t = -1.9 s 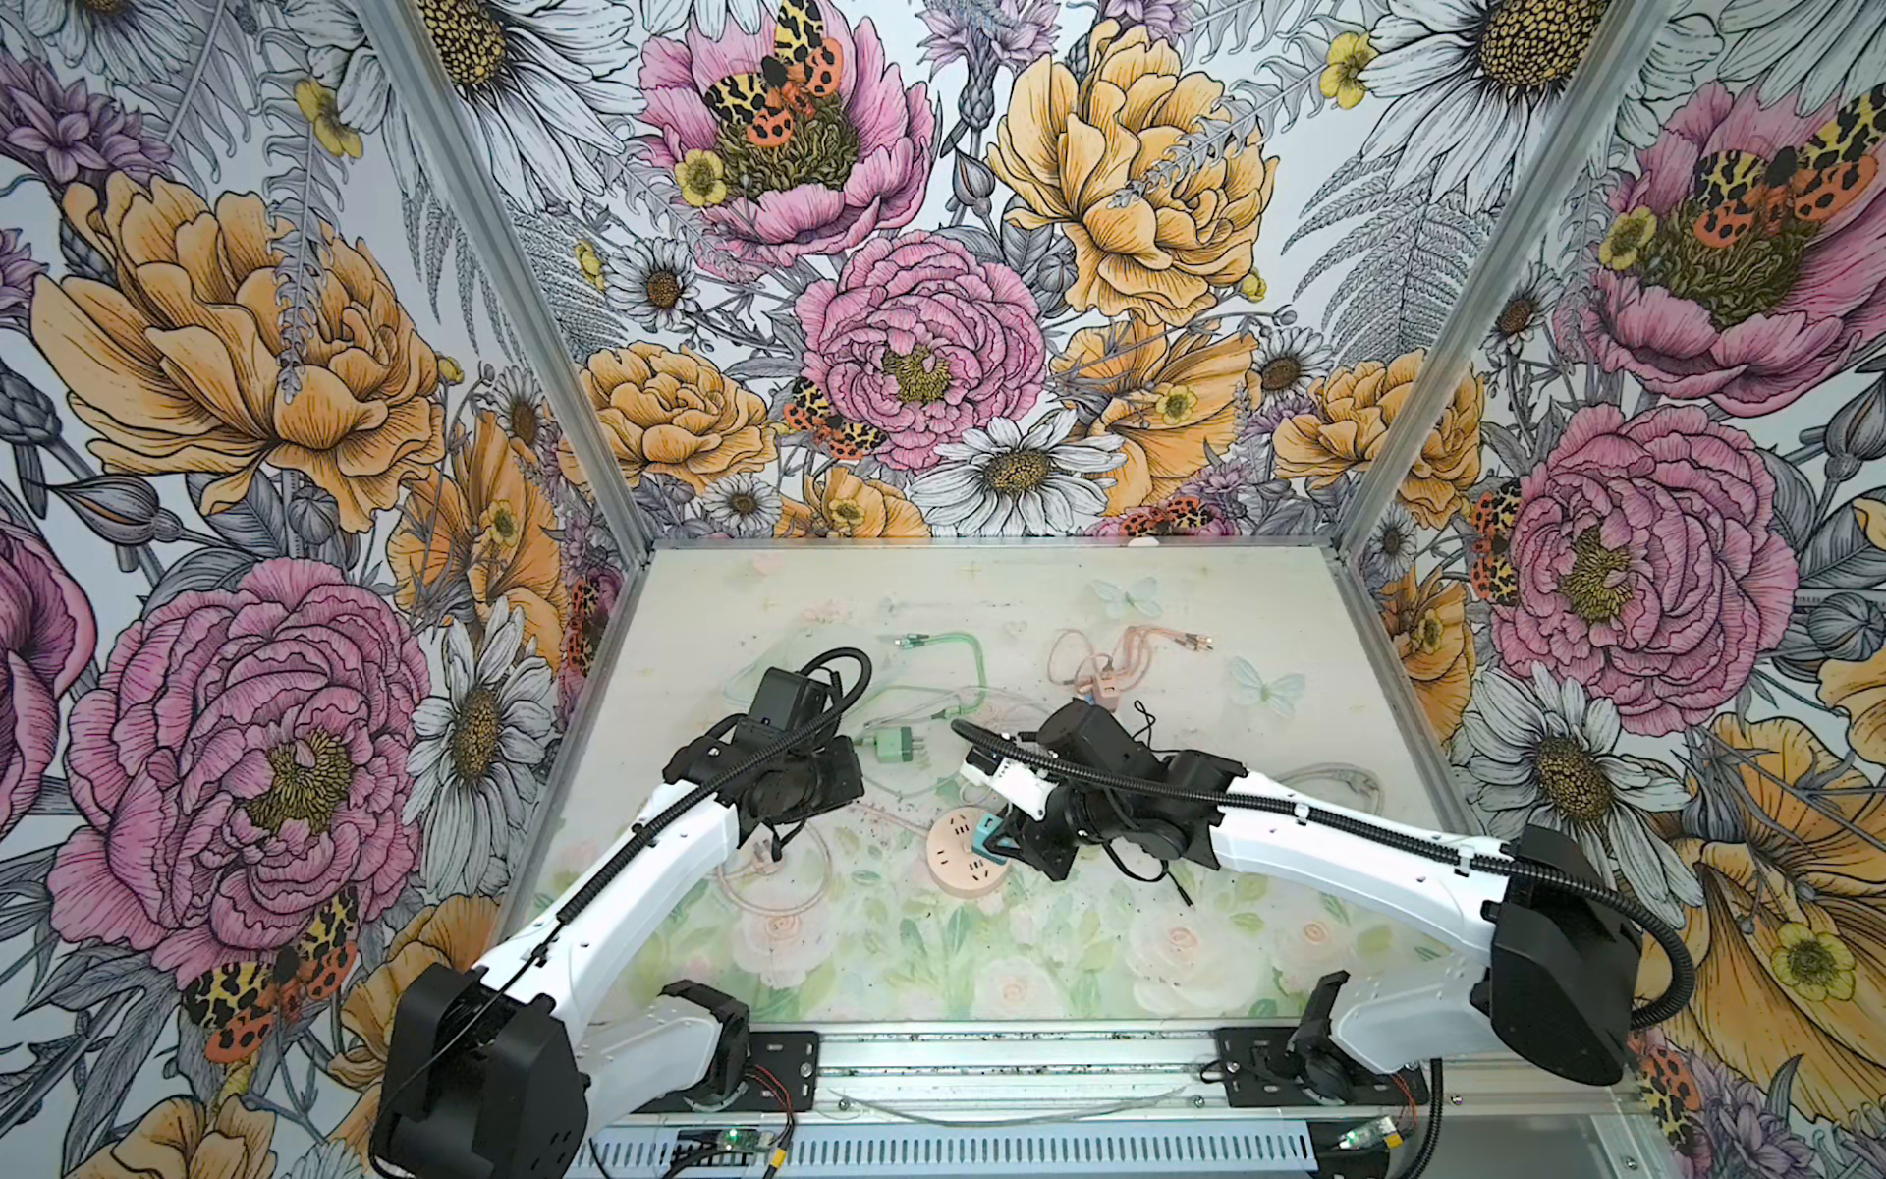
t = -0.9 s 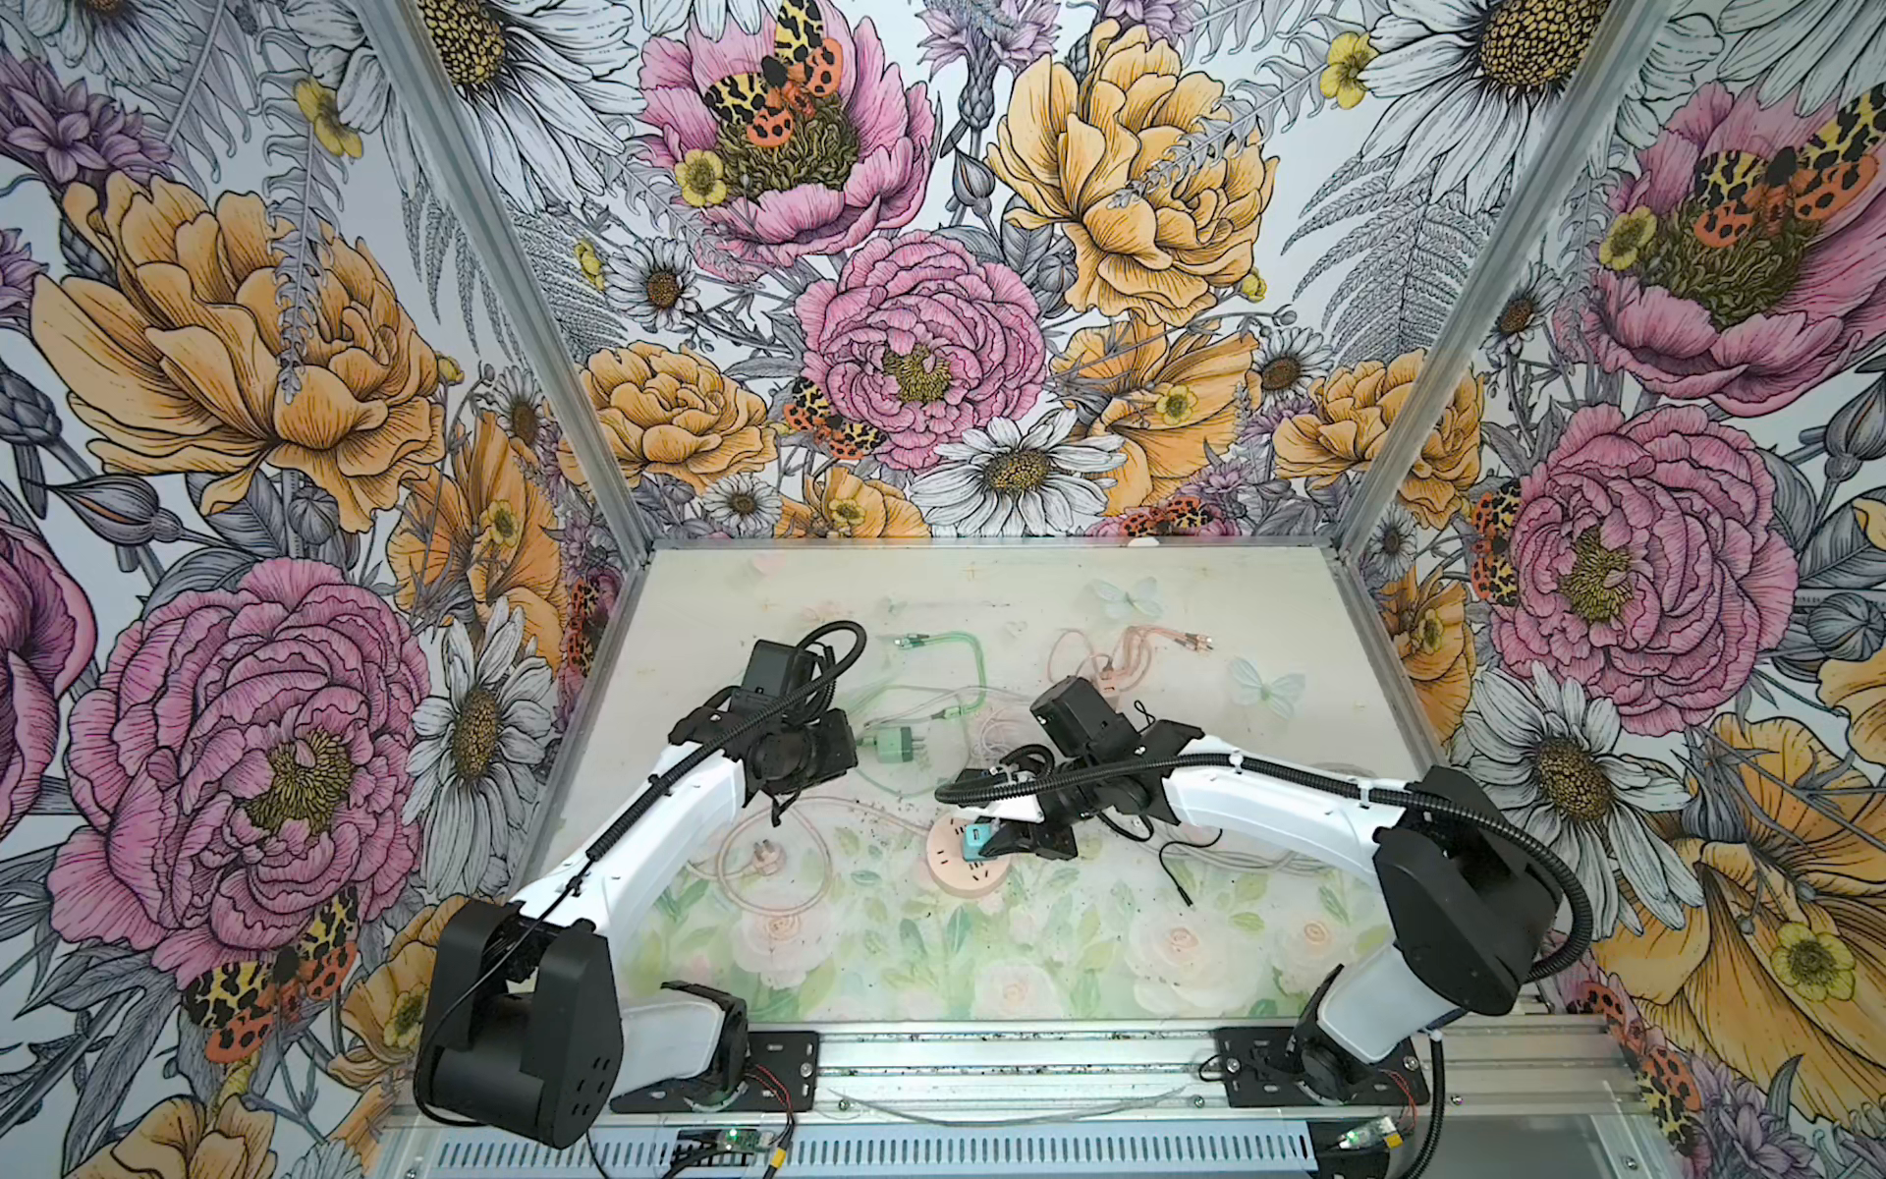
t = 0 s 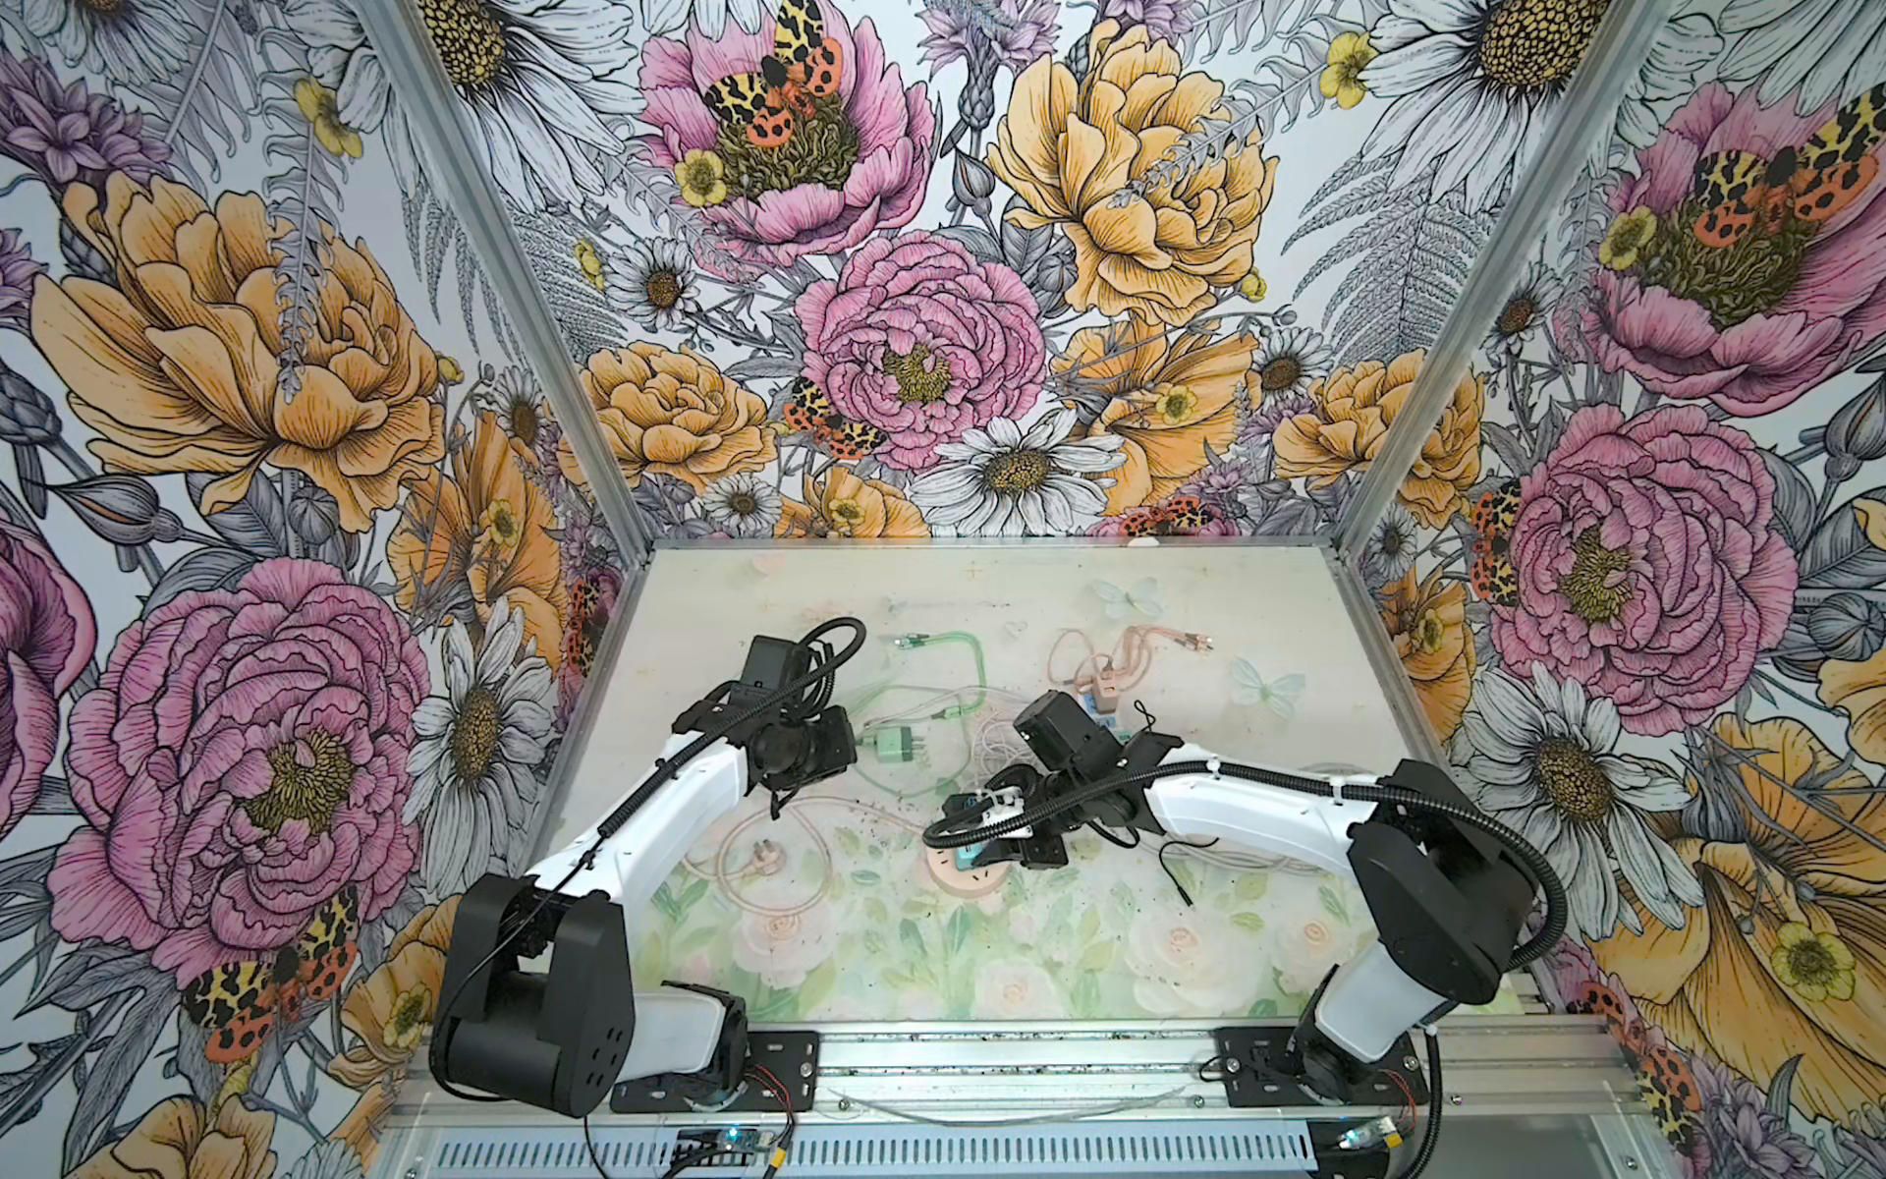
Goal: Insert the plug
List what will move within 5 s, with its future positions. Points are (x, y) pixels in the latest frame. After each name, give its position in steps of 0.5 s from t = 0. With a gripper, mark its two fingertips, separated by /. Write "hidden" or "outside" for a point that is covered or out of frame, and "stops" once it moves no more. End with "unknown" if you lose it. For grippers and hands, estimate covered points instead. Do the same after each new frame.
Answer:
teal plug adapter: (970, 852) (979, 845) (992, 843) (987, 843) (984, 846) (961, 899) hidden hidden hidden hidden (949, 914)
round pink power socket: (967, 852) (972, 854) (981, 849) (981, 849) (981, 849) (958, 899) stops
left gripper: (849, 766)/(855, 746) (849, 766)/(855, 745) (849, 763)/(855, 743) (849, 763)/(855, 743) (855, 763)/(860, 743) (858, 763)/(863, 743) (857, 762)/(863, 741) (856, 761)/(863, 739) (855, 760)/(863, 737) (873, 751)/(887, 728) (887, 755)/(911, 734)
right gripper: (970, 867)/(981, 837) (979, 863)/(991, 833) (993, 860)/(1004, 828) (990, 858)/(999, 828) (987, 864)/(996, 831) (967, 914)/(972, 881) (968, 921)/(970, 887) (969, 927)/(969, 893) (970, 934)/(967, 899) (1014, 853)/(1005, 818) (1090, 784)/(1049, 734)

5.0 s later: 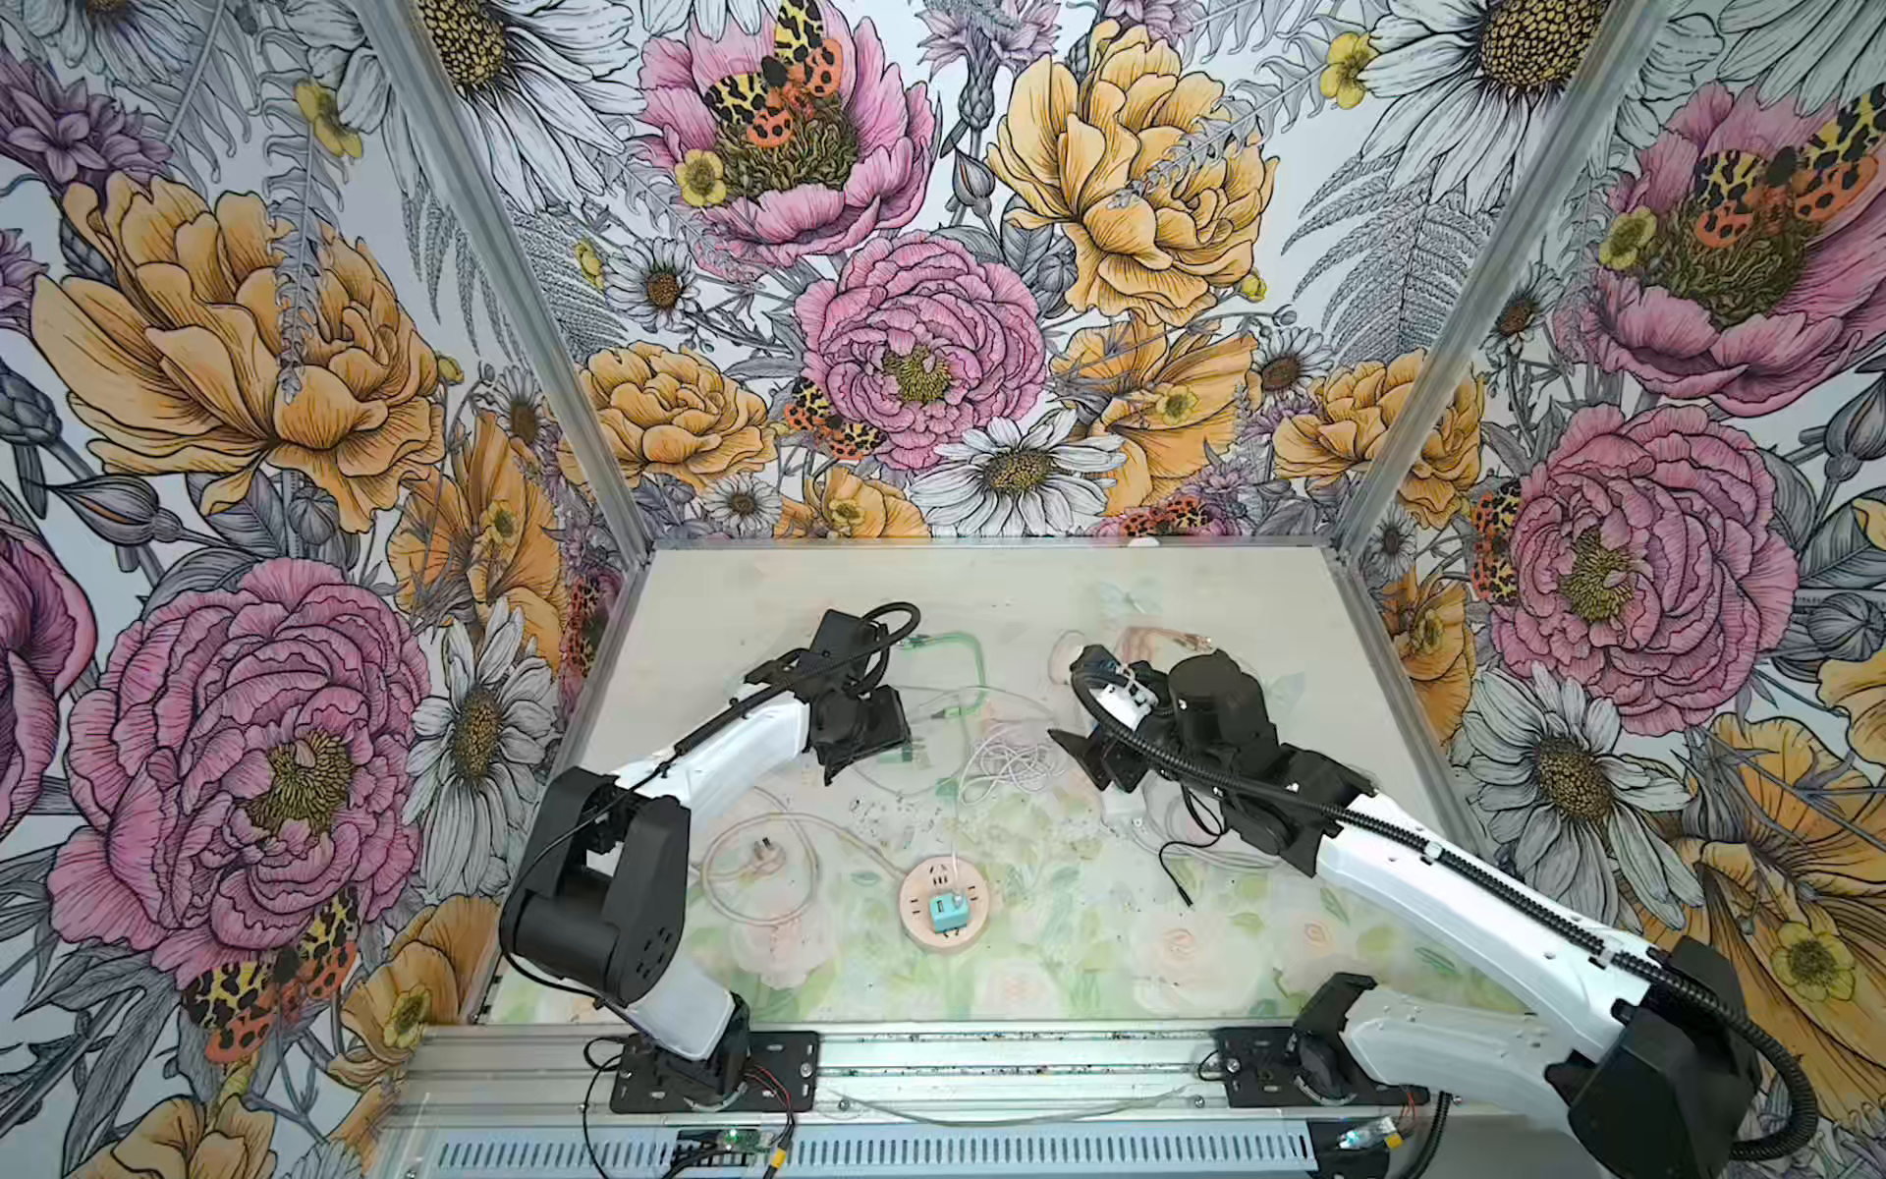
left gripper: (887, 755)/(911, 734) (880, 767)/(922, 725) (876, 769)/(930, 715) (878, 755)/(934, 706) (880, 740)/(938, 696) (875, 723)/(932, 685) (876, 731)/(935, 697) (873, 757)/(934, 729) (856, 773)/(924, 736) (861, 798)/(928, 756) (863, 792)/(924, 749)
right gripper: (1090, 784)/(1049, 734) (1092, 747)/(1051, 692) (1092, 726)/(1050, 667) (1087, 730)/(1046, 669) (1083, 733)/(1042, 671) (1081, 735)/(1040, 670) (1081, 737)/(1037, 676) (1080, 739)/(1036, 678) stops

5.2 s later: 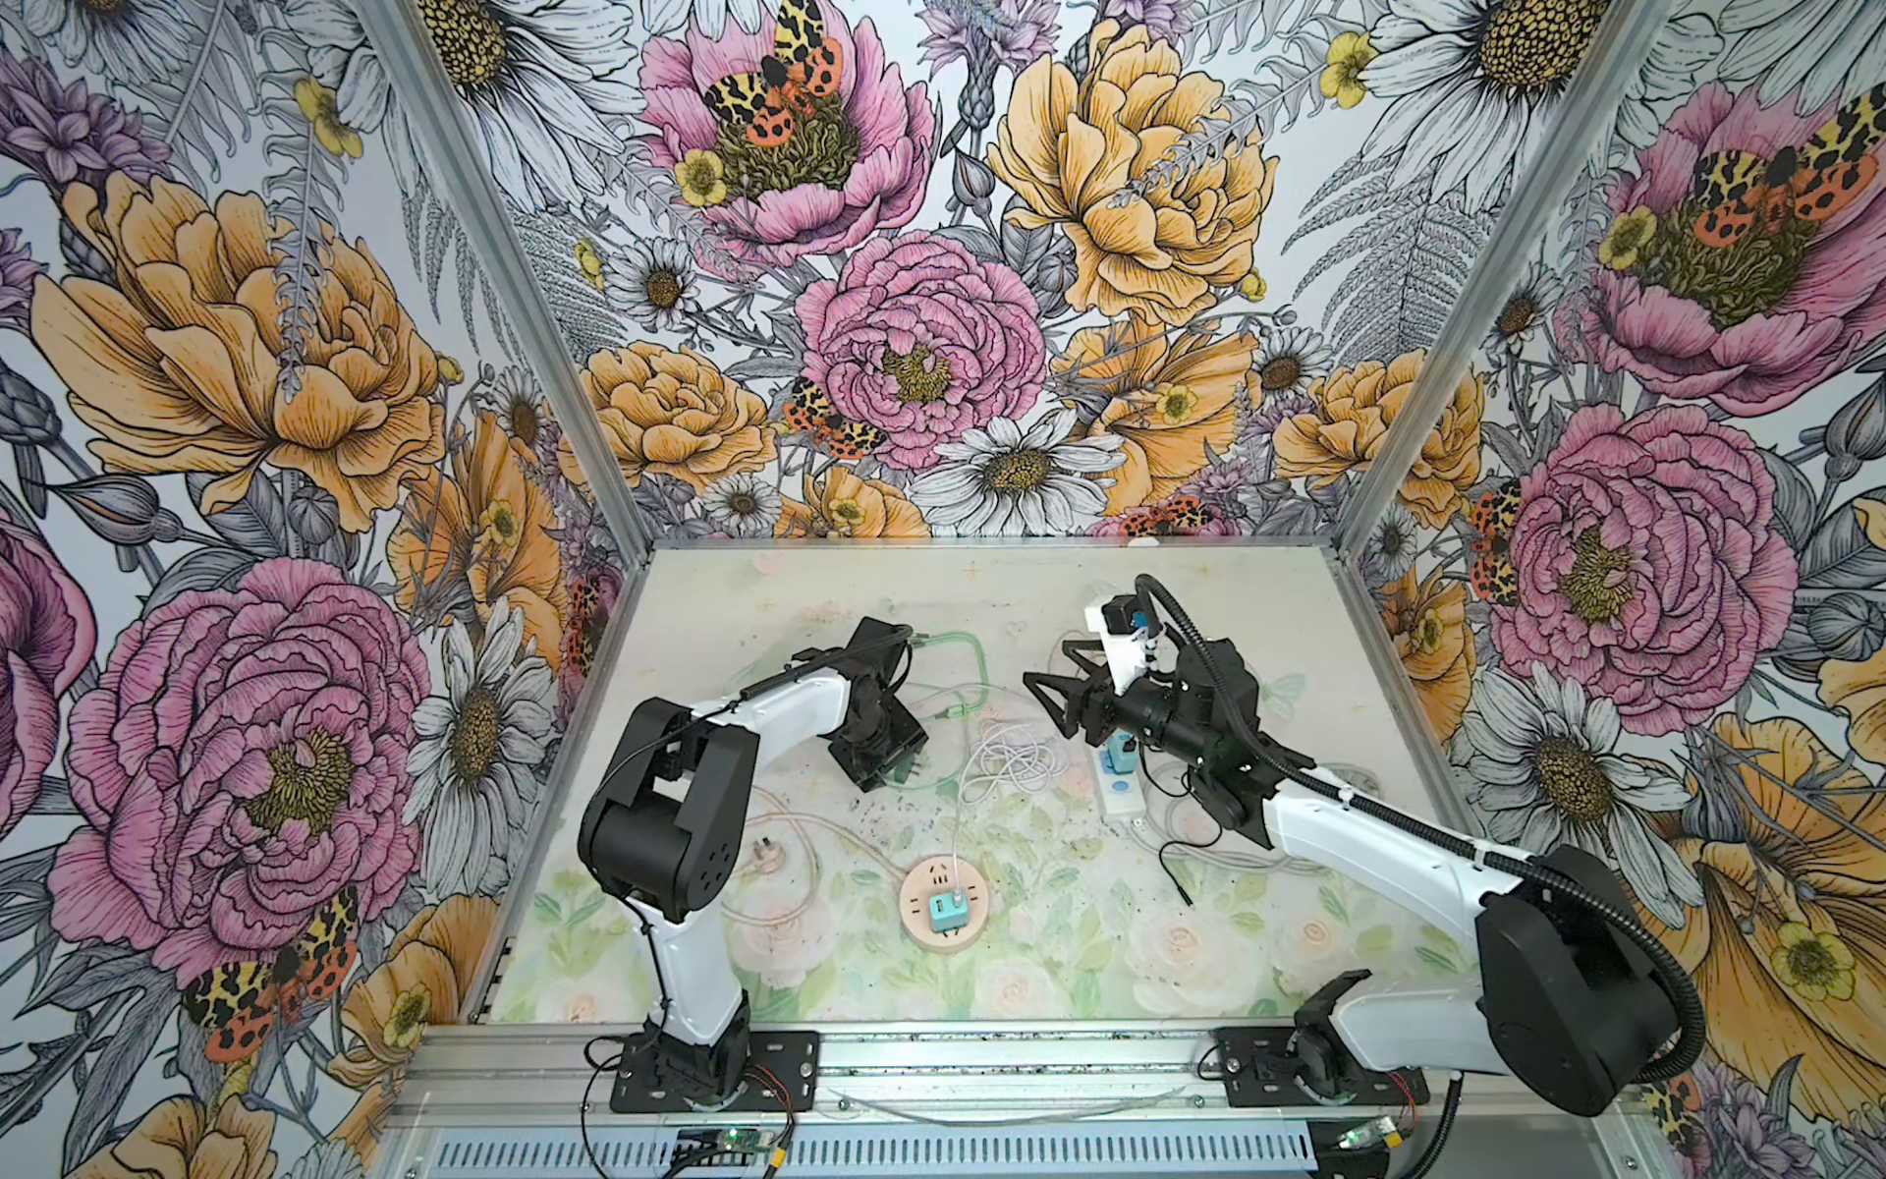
green plug with cable: (893, 766) (884, 758) (878, 743) hidden hidden hidden hidden hidden (958, 698) (958, 722) (948, 717)
left gripper: (863, 790)/(922, 746) (860, 778)/(905, 746) (855, 766)/(899, 734) (901, 716)/(925, 690) (925, 719)/(945, 692) (943, 723)/(962, 697) (954, 723)/(971, 697) (961, 716)/(975, 693) (921, 707)/(939, 682) (943, 734)/(964, 704) (938, 739)/(966, 712)
right gripper: (1067, 734)/(1023, 675) (1067, 737)/(1023, 678) (1064, 743)/(1020, 687) (991, 722)/(1015, 690) (958, 754)/(979, 729) (945, 742)/(965, 718) (946, 728)/(965, 704) (952, 719)/(970, 696) (947, 718)/(974, 703) (937, 740)/(970, 725) (935, 737)/(967, 725)

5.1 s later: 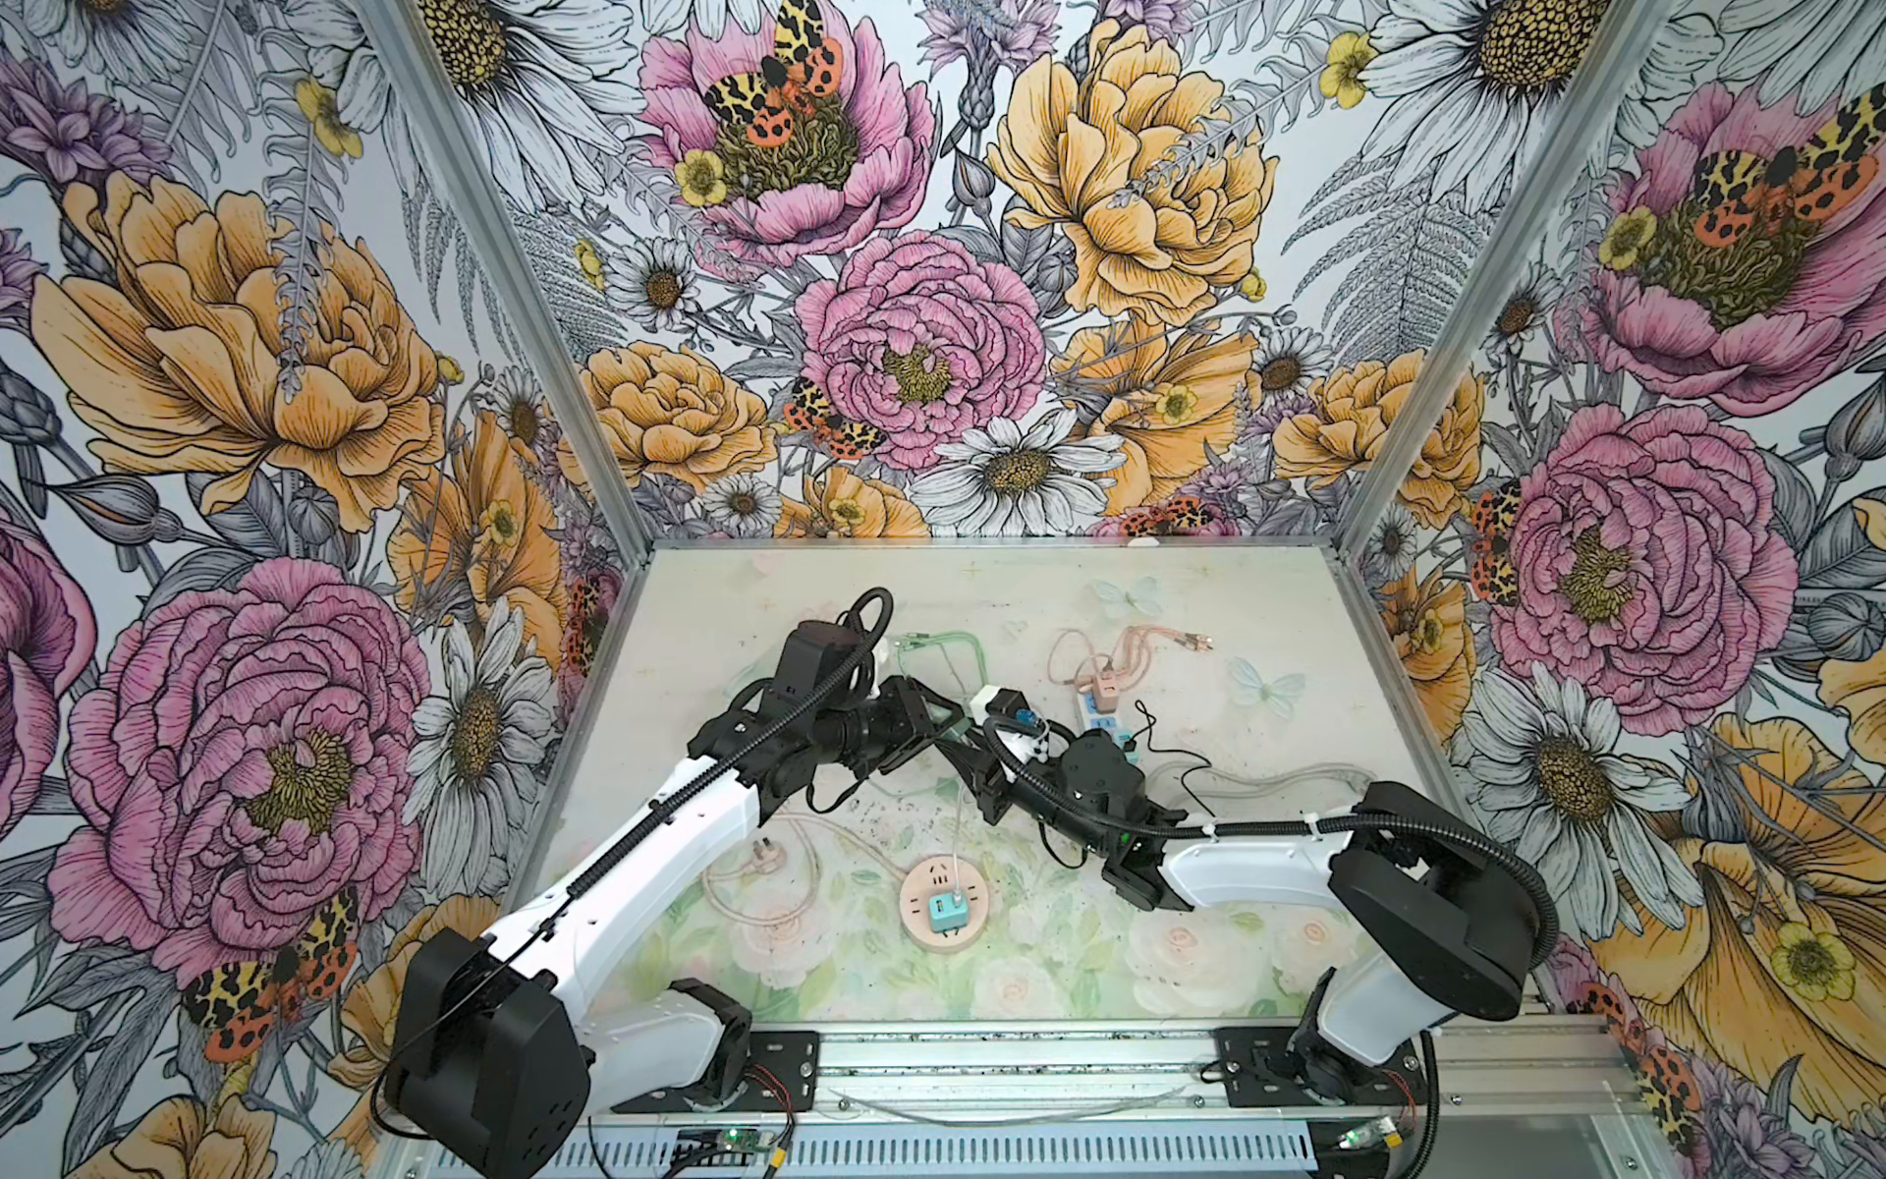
left gripper: (937, 740)/(967, 713) (934, 740)/(967, 719) (956, 738)/(979, 712) (982, 742)/(998, 712) (1014, 755)/(1025, 725) (1041, 757)/(1050, 728) (1053, 754)/(1062, 725) (1062, 752)/(1071, 722) (1064, 752)/(1073, 722) (1023, 778)/(1031, 739) (1003, 786)/(1010, 747)
right gripper: (934, 737)/(967, 725) (937, 752)/(975, 725) (994, 733)/(1014, 707) (1022, 728)/(1031, 702) (1005, 743)/(1014, 719) (1020, 746)/(1025, 717) (1019, 749)/(1025, 722) (1014, 755)/(1020, 725) (1014, 755)/(1020, 725) (1007, 742)/(1013, 714) (995, 743)/(1001, 718)

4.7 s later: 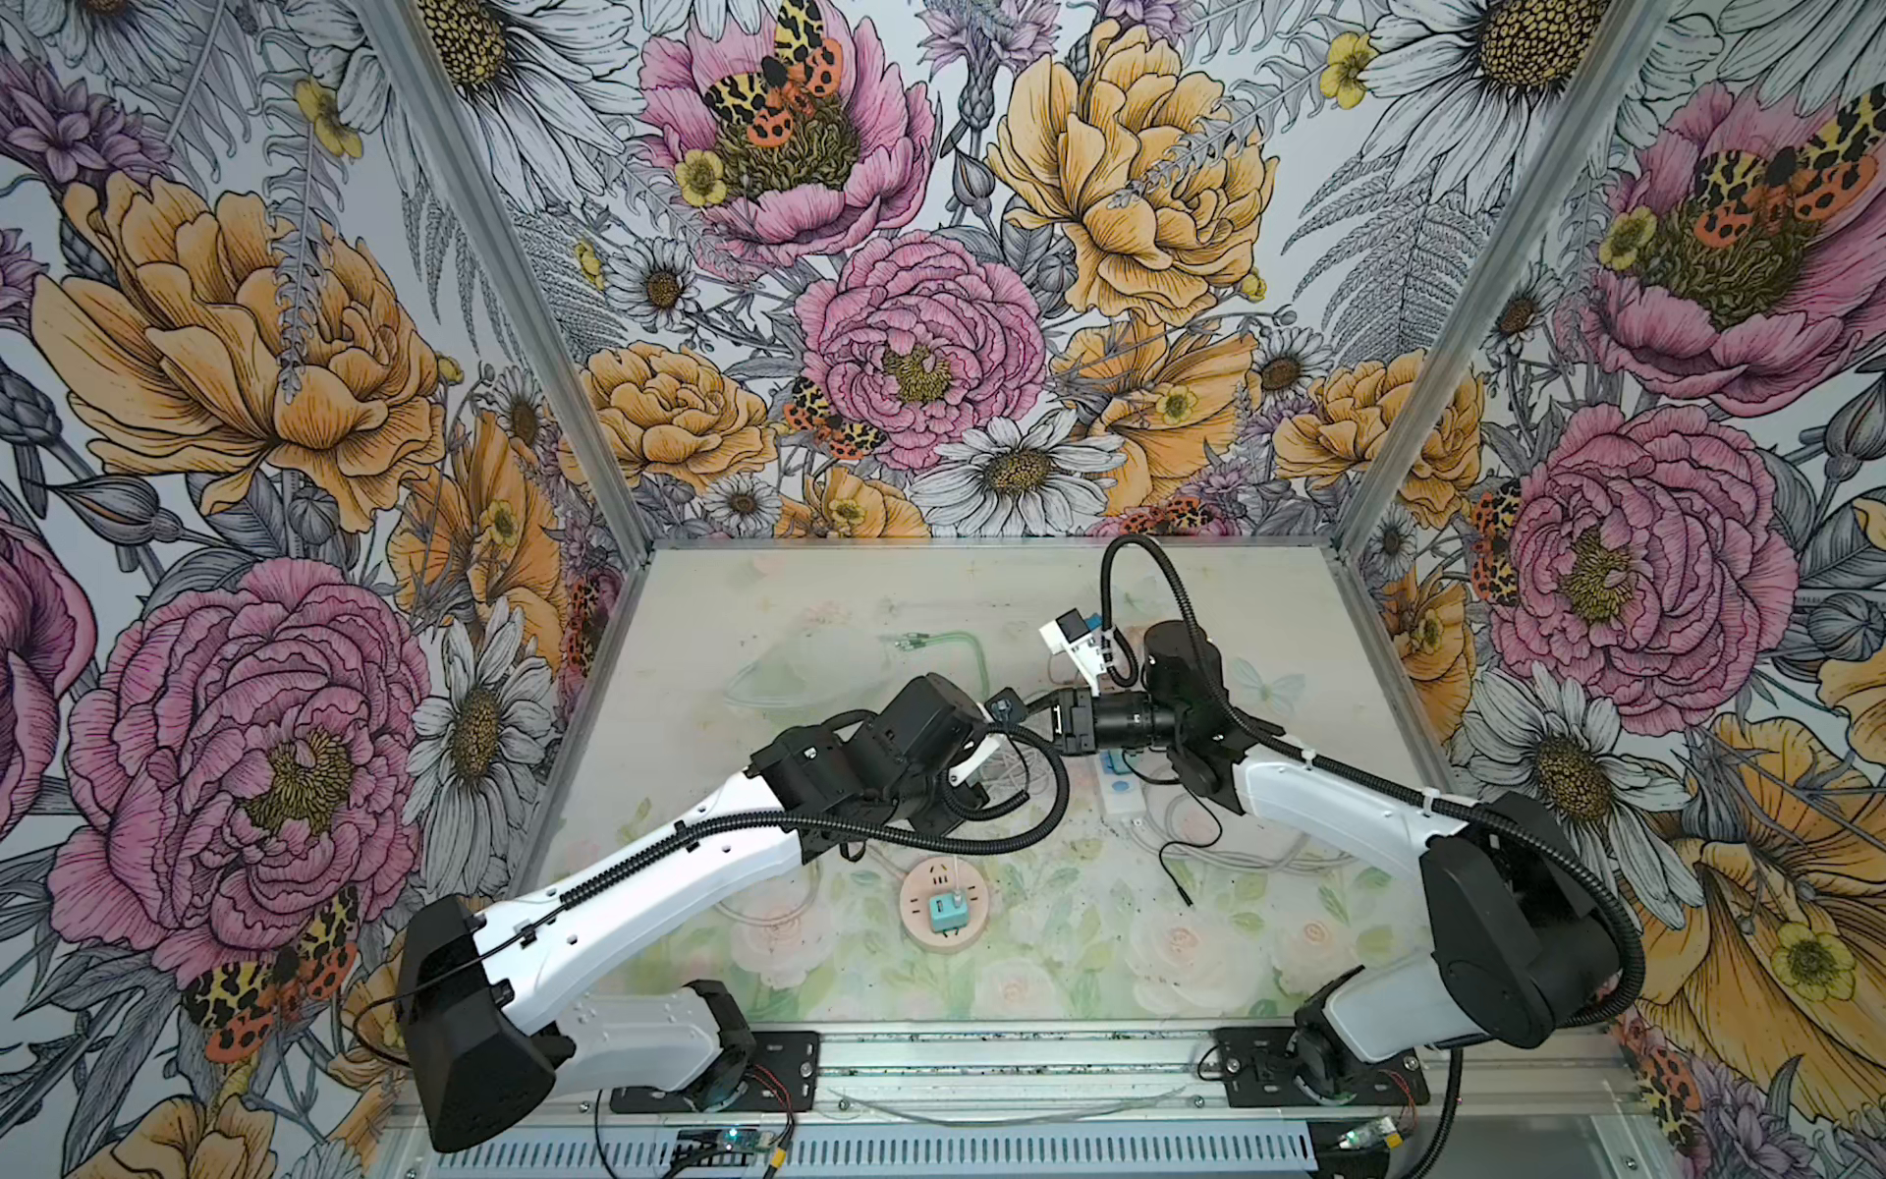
green plug with cable: hidden hidden hidden hidden hidden (990, 684) (950, 711) (914, 751) (898, 803) (916, 834) hidden
left gripper: (1005, 793)/(1014, 749) (1002, 781)/(1008, 746) (1002, 784)/(1008, 749) (1008, 790)/(1016, 757) (976, 776)/(986, 743) (919, 749)/(931, 713) (848, 758)/(858, 726) (795, 766)/(802, 740) (790, 753)/(806, 730) (792, 763)/(809, 740) (787, 775)/(805, 755)
right gripper: (1002, 734)/(1008, 707) (990, 749)/(996, 725) (996, 749)/(1002, 725) (990, 759)/(996, 734) (987, 737)/(995, 713) (987, 693)/(999, 672) (950, 724)/(964, 698) (917, 766)/(932, 736) (901, 820)/(915, 789) (923, 849)/(934, 825) (938, 862)/(943, 836)

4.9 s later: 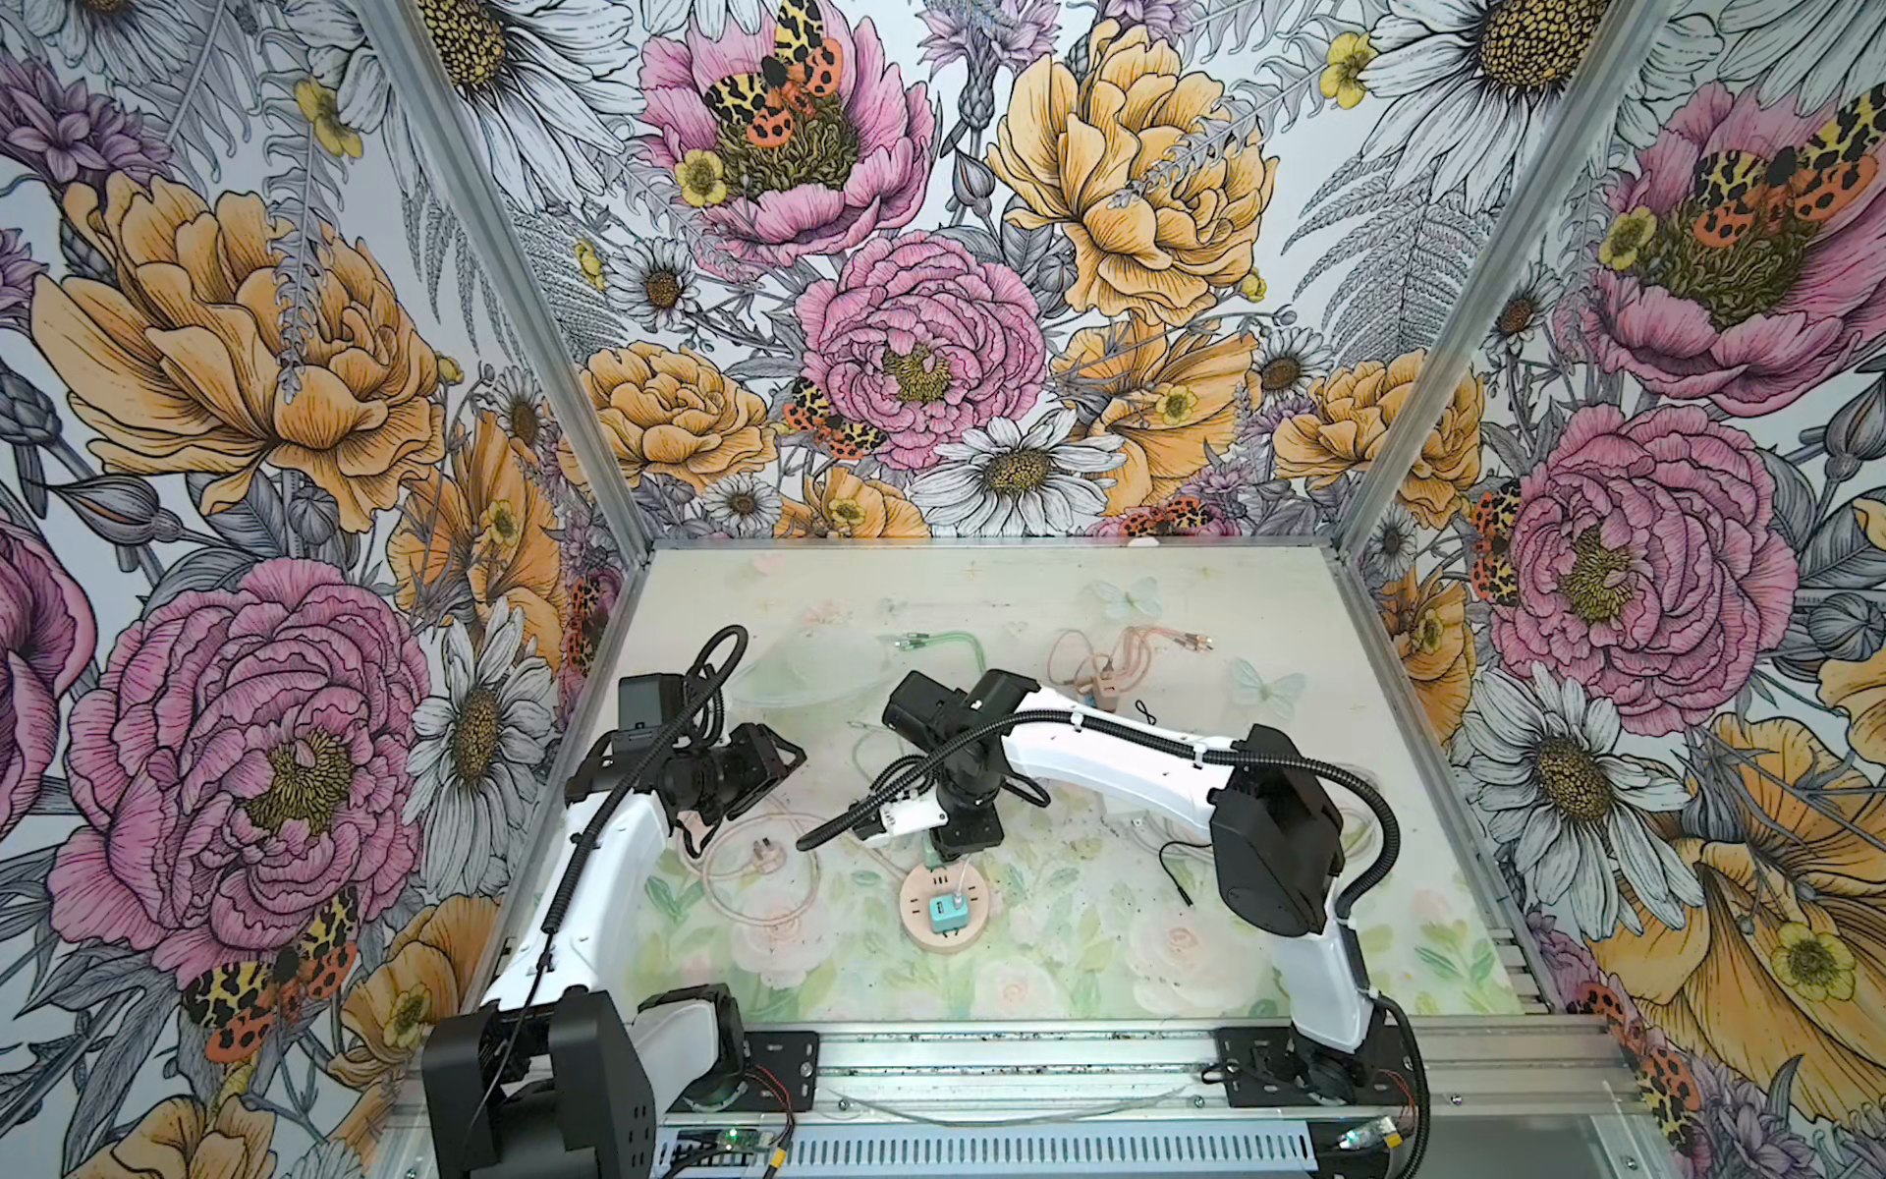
teal plug adapter: (949, 914) (949, 914) (949, 914) (942, 923) (937, 927) (937, 926) (937, 926) (937, 926) (925, 890) (931, 852) (931, 852)
round pink power socket: (943, 902) (943, 904) (943, 905) (939, 914) (937, 918) (937, 917) (937, 917) (937, 917) (935, 886) (943, 852) (943, 852)
green plug with cable: hidden hidden hidden hidden (942, 859) (955, 818) (971, 776) (975, 772) (987, 775) (997, 775) (1002, 806)
coiled pink power cord: (763, 870) (763, 870) (763, 870) (763, 870) (763, 870) (763, 870) (763, 870) (763, 870) (799, 839) (838, 781) (843, 781)
left gripper: (787, 775)/(805, 755) (787, 775)/(806, 755) (787, 775)/(807, 755) (783, 773)/(802, 753) (789, 773)/(807, 753) (823, 805)/(838, 783) (864, 870)/(880, 847) (867, 895)/(892, 872) (881, 826)/(912, 809) (884, 773)/(919, 758) (843, 747)/(872, 730)
right gripper: (937, 861)/(943, 834) (939, 868)/(945, 842) (940, 872)/(946, 846) (942, 882)/(946, 853) (944, 877)/(949, 847) (954, 837)/(964, 808) (974, 794)/(986, 764) (978, 790)/(990, 760) (990, 792)/(1002, 763) (998, 796)/(1011, 764) (993, 826)/(1014, 799)

